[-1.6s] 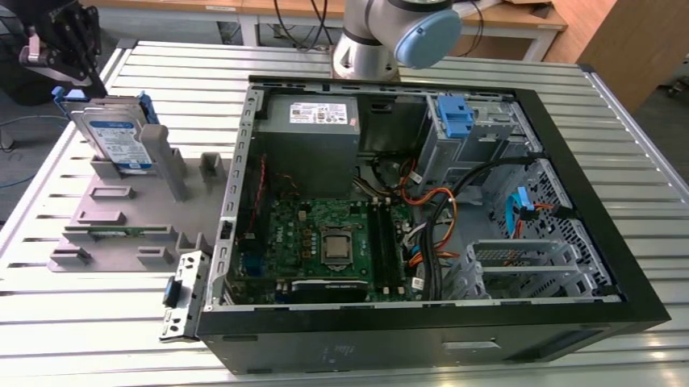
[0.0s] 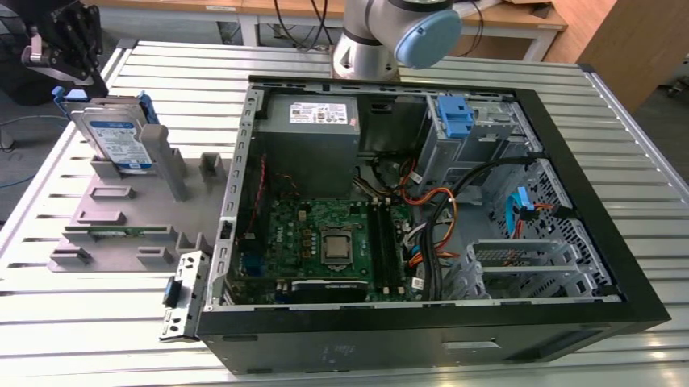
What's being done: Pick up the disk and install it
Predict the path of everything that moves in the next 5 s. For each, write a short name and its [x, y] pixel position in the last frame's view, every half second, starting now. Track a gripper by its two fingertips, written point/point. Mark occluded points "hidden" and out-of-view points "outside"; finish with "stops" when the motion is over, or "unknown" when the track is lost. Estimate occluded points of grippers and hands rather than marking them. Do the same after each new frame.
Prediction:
gripper: [101, 95]/[101, 95] [101, 95]/[101, 95] [103, 93]/[100, 98] [105, 88]/[97, 102] [108, 82]/[93, 105] [109, 78]/[91, 107] [111, 83]/[93, 112] [113, 89]/[96, 117] [116, 94]/[99, 123] [117, 98]/[102, 127] [117, 99]/[102, 128]

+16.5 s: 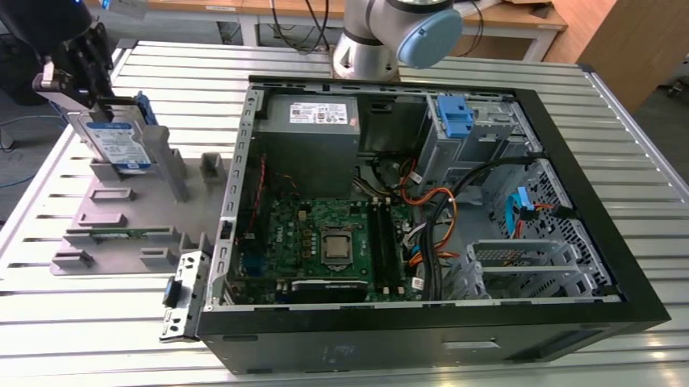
hard disk in blue caddy: [112, 133] [112, 133] [111, 131] [109, 127] [105, 121] [103, 118] [100, 114] [98, 110] [95, 106] [93, 103] [91, 100]
gripper: [113, 107]/[106, 120] [113, 107]/[106, 119] [112, 106]/[106, 119] [109, 101]/[103, 114] [105, 94]/[98, 106] [101, 85]/[94, 98] [96, 77]/[89, 90] [95, 75]/[88, 88] [95, 75]/[87, 87] [92, 71]/[85, 83] [91, 68]/[83, 81]

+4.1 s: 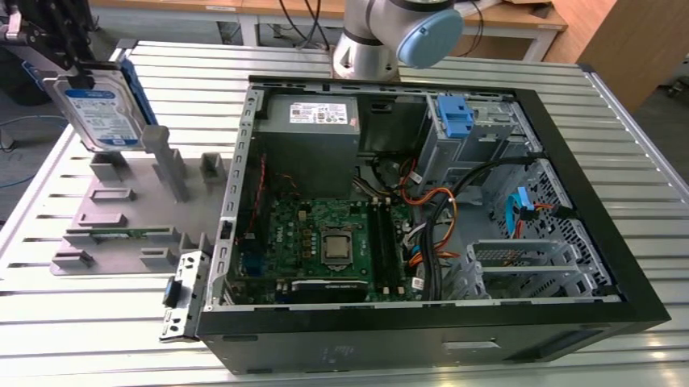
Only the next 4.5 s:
hard disk in blue caddy: [95, 105] [93, 102] [91, 100] [91, 99] [91, 99] [90, 99] [90, 97] [87, 92] stops
gripper: [94, 74]/[87, 87] [92, 70]/[84, 83] [91, 68]/[83, 81] [91, 68]/[83, 81] [91, 67]/[83, 80] [91, 67]/[83, 80] [89, 65]/[81, 77] [86, 59]/[78, 72] stops

